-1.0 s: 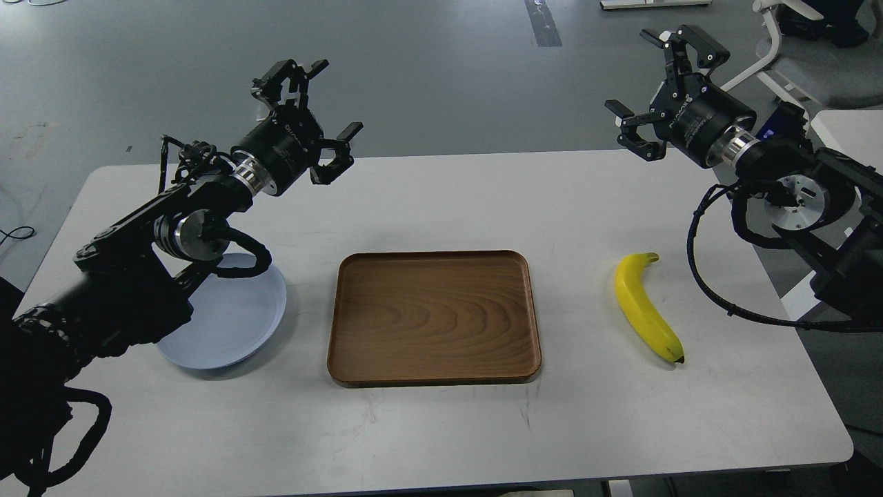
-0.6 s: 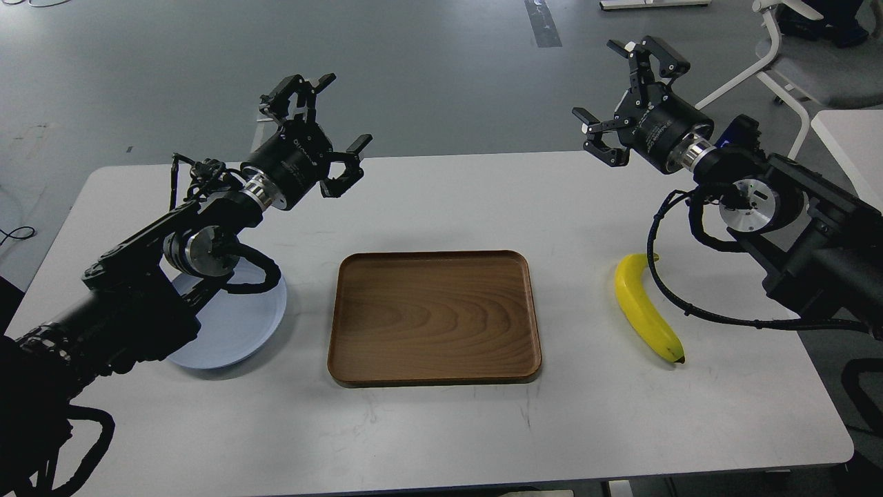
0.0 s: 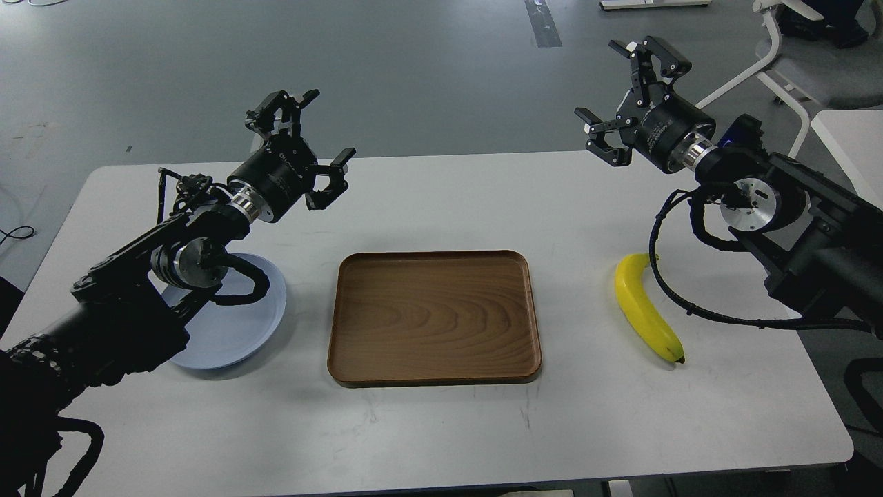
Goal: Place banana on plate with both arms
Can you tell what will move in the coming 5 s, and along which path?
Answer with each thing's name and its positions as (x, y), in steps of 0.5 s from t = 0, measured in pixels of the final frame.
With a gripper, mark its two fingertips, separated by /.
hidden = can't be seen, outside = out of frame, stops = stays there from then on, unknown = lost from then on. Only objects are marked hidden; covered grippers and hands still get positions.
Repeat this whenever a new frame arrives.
light blue plate: (221, 311) (221, 311) (221, 311) (221, 311) (221, 311) (221, 311) (221, 311) (221, 311) (207, 311) (212, 283) (321, 244)
robot's left gripper: (310, 96)/(345, 148) (302, 95)/(337, 147) (311, 97)/(345, 149) (321, 85)/(337, 136) (264, 168)/(229, 175) (204, 271)/(158, 265) (198, 291)/(151, 288) (172, 304)/(171, 304) (151, 311)/(151, 311) (158, 265)/(158, 265) (272, 215)/(272, 215)
robot's right gripper: (617, 46)/(583, 108) (611, 51)/(578, 112) (612, 46)/(579, 107) (617, 42)/(584, 104) (622, 48)/(589, 109) (618, 50)/(585, 111) (617, 58)/(585, 118) (617, 59)/(587, 119) (620, 67)/(590, 126) (623, 65)/(593, 125) (654, 53)/(620, 113)

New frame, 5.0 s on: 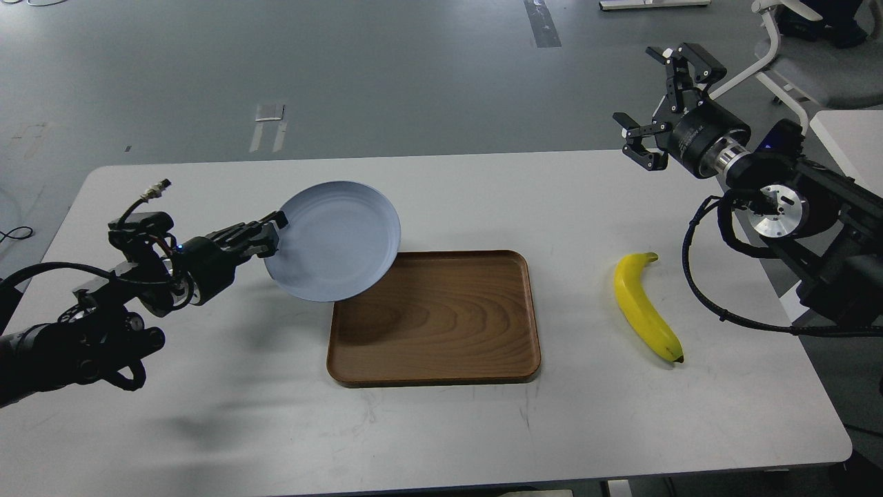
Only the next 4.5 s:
light blue plate: (333, 240) (425, 290) (446, 306) (442, 306) stops
yellow banana: (643, 309) (643, 309) (643, 309) (643, 309) (643, 309) (643, 309) (643, 309) (586, 301) (513, 290) (443, 280)
robot's left gripper: (289, 220)/(289, 220) (382, 252)/(382, 252) (403, 270)/(403, 270) (410, 272)/(377, 260) (365, 132)/(335, 151) (298, 53)/(317, 112) (269, 63)/(295, 121) (270, 78)/(294, 134) (271, 90)/(294, 145) (255, 97)/(278, 152)
robot's right gripper: (656, 53)/(622, 113) (658, 55)/(624, 115) (657, 60)/(624, 119) (658, 62)/(625, 121) (642, 83)/(632, 141) (626, 246)/(665, 234) (624, 305)/(650, 294) (628, 301)/(628, 301) (508, 252)/(508, 252) (446, 309)/(458, 287)

